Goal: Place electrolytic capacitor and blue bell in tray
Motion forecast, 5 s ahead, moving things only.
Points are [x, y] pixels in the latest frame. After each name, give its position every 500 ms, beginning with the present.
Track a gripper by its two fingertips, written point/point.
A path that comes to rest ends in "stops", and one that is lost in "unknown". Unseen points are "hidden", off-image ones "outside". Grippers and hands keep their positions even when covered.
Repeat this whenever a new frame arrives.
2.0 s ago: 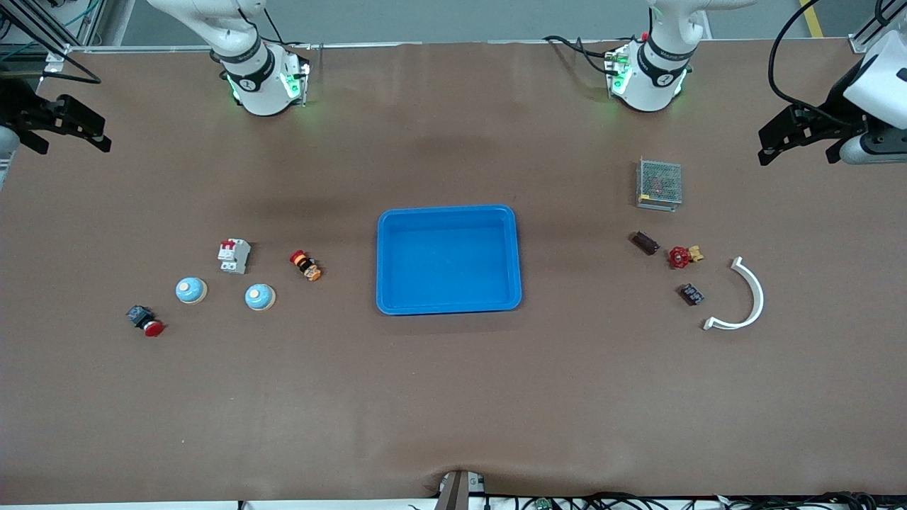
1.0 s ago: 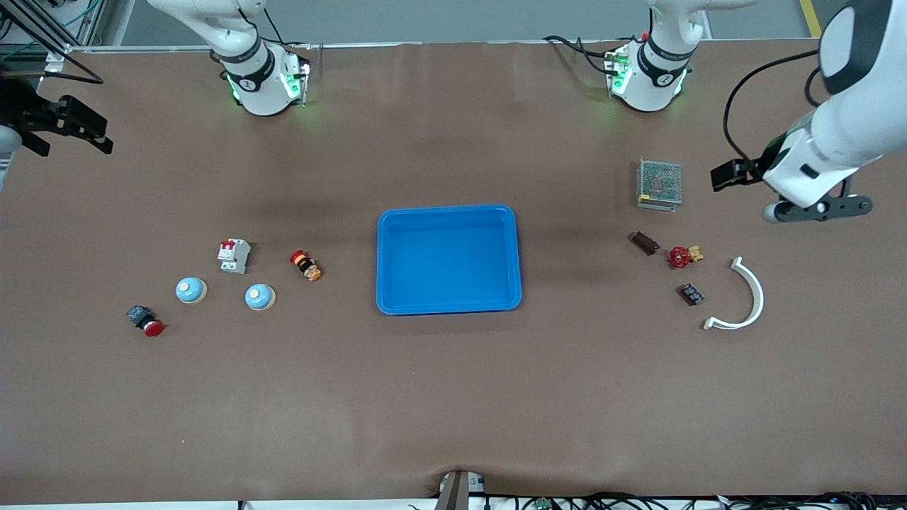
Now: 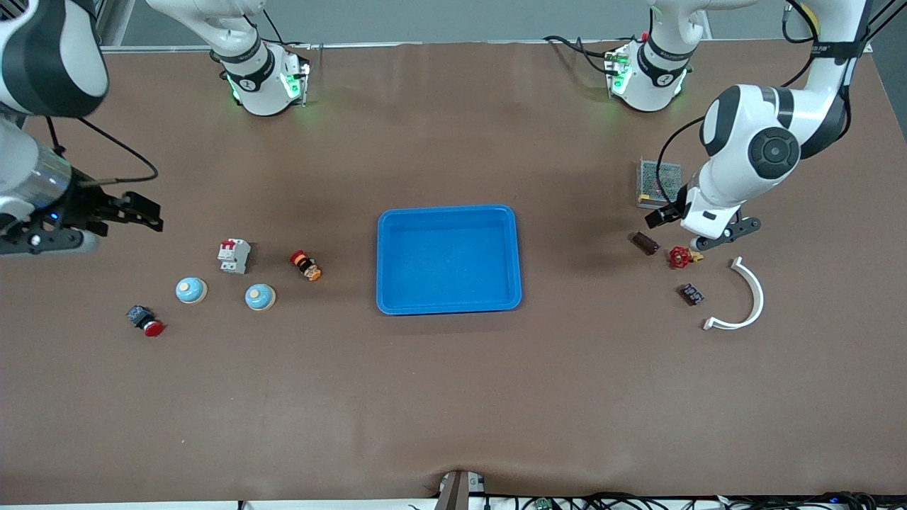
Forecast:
dark brown cylindrical capacitor: [645, 242] [645, 242] [645, 242] [644, 244] [633, 253] [589, 250] [544, 248] [508, 248] [491, 245] stops
robot's left gripper: [653, 224]/[689, 210] [642, 238]/[667, 223] [634, 250]/[654, 235] [636, 248]/[645, 242] [627, 258]/[636, 251] [585, 254]/[593, 247] [539, 252]/[547, 244] [500, 250]/[506, 241] [484, 243]/[490, 234] [481, 243]/[489, 230] [480, 261]/[498, 231]
robot's right gripper: [110, 232]/[161, 228] [166, 269]/[211, 263] [195, 285]/[237, 278] [222, 292]/[261, 285] [230, 296]/[268, 289] [238, 299]/[274, 292] [241, 302]/[277, 295] [239, 304]/[275, 297] [241, 304]/[276, 297] stops

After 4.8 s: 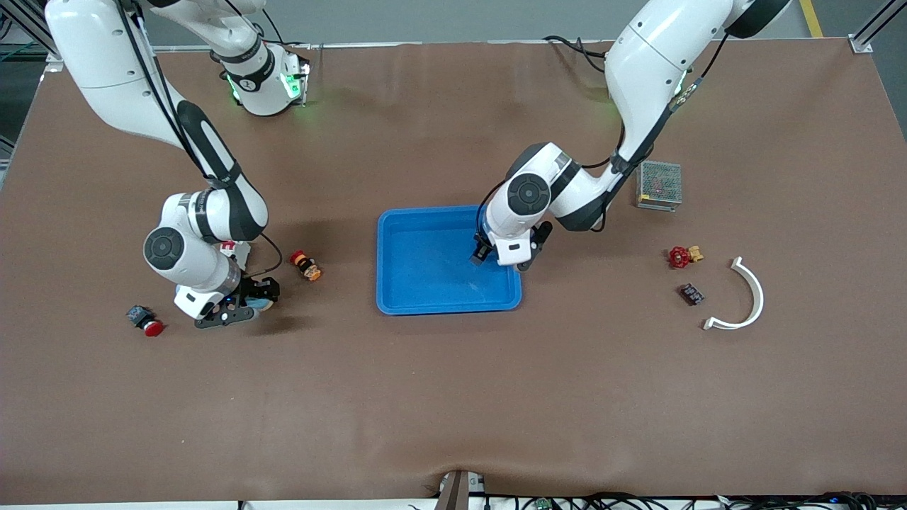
light blue bell: [259, 296] [260, 296] [292, 284] [328, 272] [375, 257] [408, 246] [417, 241] stops
black capacitor with markings: [690, 295] [690, 295] hidden hidden [690, 295] [690, 295] [686, 298] [657, 305] [614, 303] [562, 293] [521, 284]
robot's left gripper: [476, 255]/[493, 229] [518, 271]/[534, 237] [604, 285]/[620, 249] [655, 293]/[672, 258] [684, 308]/[704, 279] [681, 307]/[697, 286] [681, 303]/[689, 293] [651, 309]/[658, 298] [609, 308]/[615, 295] [555, 296]/[559, 282] [514, 284]/[515, 270]
robot's right gripper: [246, 304]/[274, 298] [248, 304]/[273, 298] [262, 294]/[288, 290] [316, 272]/[343, 273] [365, 251]/[392, 255] [392, 243]/[418, 248] [402, 238]/[428, 241] [408, 240]/[433, 243] [410, 240]/[435, 242] [406, 238]/[440, 242] [400, 235]/[436, 239]

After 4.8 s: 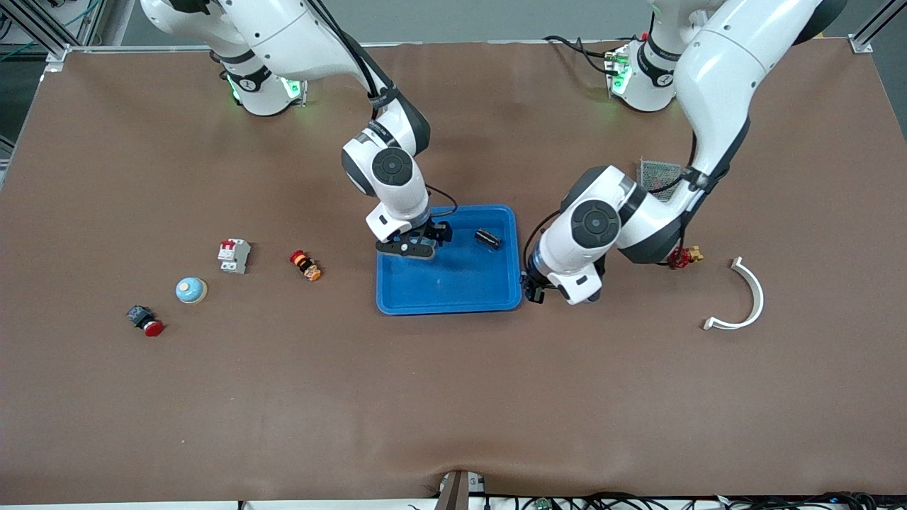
black capacitor with markings: [533, 286] [506, 280] [493, 278] stops
robot's left gripper: [528, 287]/[531, 274] [501, 283]/[502, 270] [489, 282]/[489, 269] [489, 286]/[490, 268] [493, 306]/[498, 270] [516, 317]/[530, 281] [574, 312]/[605, 282] [639, 298]/[681, 274] [693, 263]/[744, 248] [746, 207]/[805, 198] [767, 188]/[829, 183]
robot's right gripper: [406, 238]/[440, 242] [373, 231]/[411, 235] [292, 239]/[336, 236] [208, 257]/[254, 247] [154, 266]/[198, 251] [143, 274]/[185, 258] [150, 286]/[189, 269] [153, 290]/[190, 272] [164, 292]/[200, 275] [169, 297]/[205, 280] [176, 301]/[211, 285]

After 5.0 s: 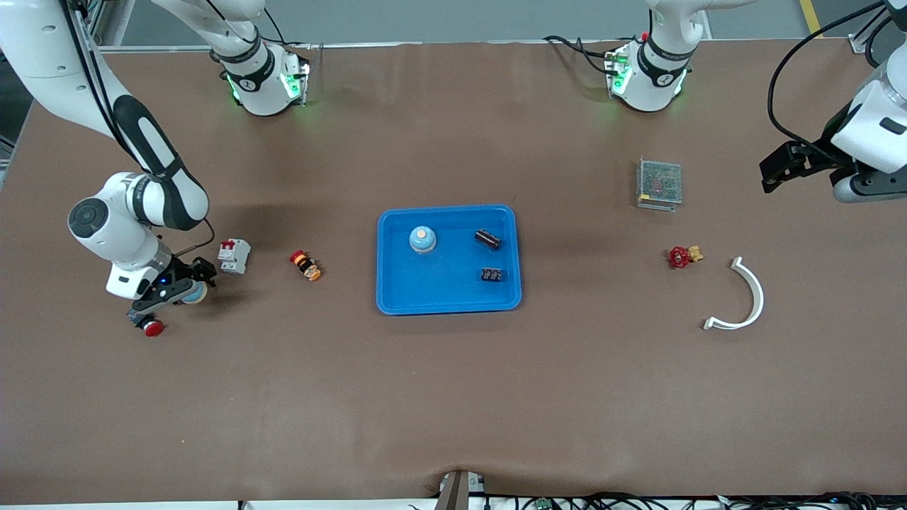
light blue bell: [190, 289] [190, 289] [192, 290] [188, 292] [189, 296] [244, 293] [298, 287] [339, 282] [381, 276] [402, 274] [414, 272]
robot's left gripper: [767, 189]/[829, 183] [763, 185]/[825, 180] [755, 182]/[815, 179] [755, 181]/[814, 178] [760, 182]/[819, 178] [754, 181]/[813, 178] [756, 170]/[816, 167] stops
robot's right gripper: [176, 301]/[211, 284] [177, 301]/[210, 286] [182, 300]/[207, 289] [180, 300]/[205, 288] [169, 302]/[195, 288] [226, 303]/[255, 293] [306, 285]/[335, 283] [355, 273]/[384, 274] [377, 274]/[405, 277] [383, 276]/[411, 279] [399, 271]/[426, 273]

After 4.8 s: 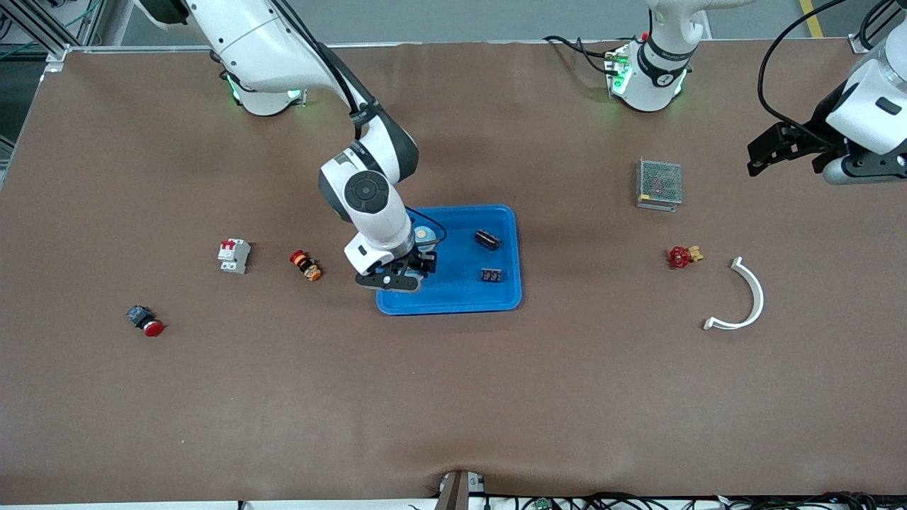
robot's right gripper: [399, 271]/[426, 274] [397, 274]/[423, 276] [407, 271]/[433, 273] [408, 274]/[433, 276] [409, 274]/[434, 276] [404, 274]/[440, 277] [397, 265]/[435, 268] [365, 226]/[407, 229] [314, 201]/[360, 202] [218, 207]/[269, 203] [124, 217]/[178, 212]

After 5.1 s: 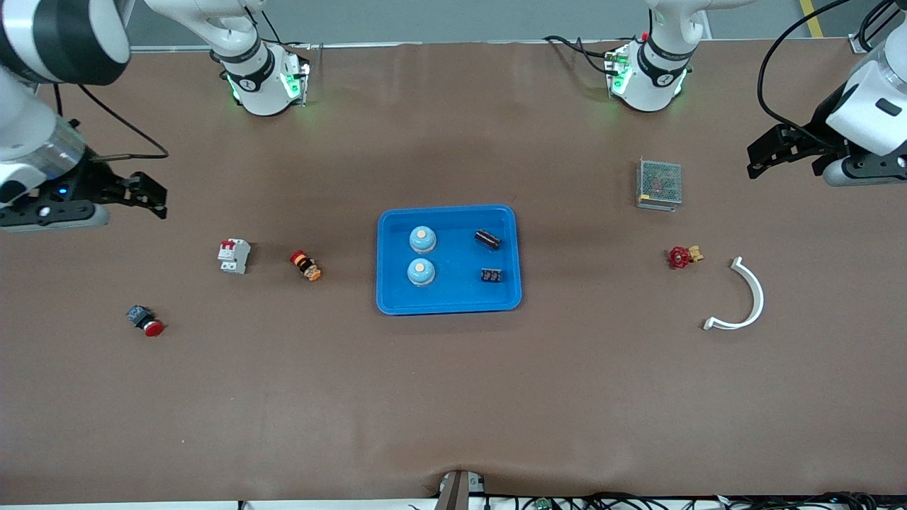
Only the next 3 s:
robot's right gripper: [108, 220]/[161, 215] [71, 233]/[126, 229] [34, 242]/[95, 238] [28, 227]/[89, 225] [44, 209]/[103, 209] [58, 206]/[115, 206] [65, 205]/[121, 205]

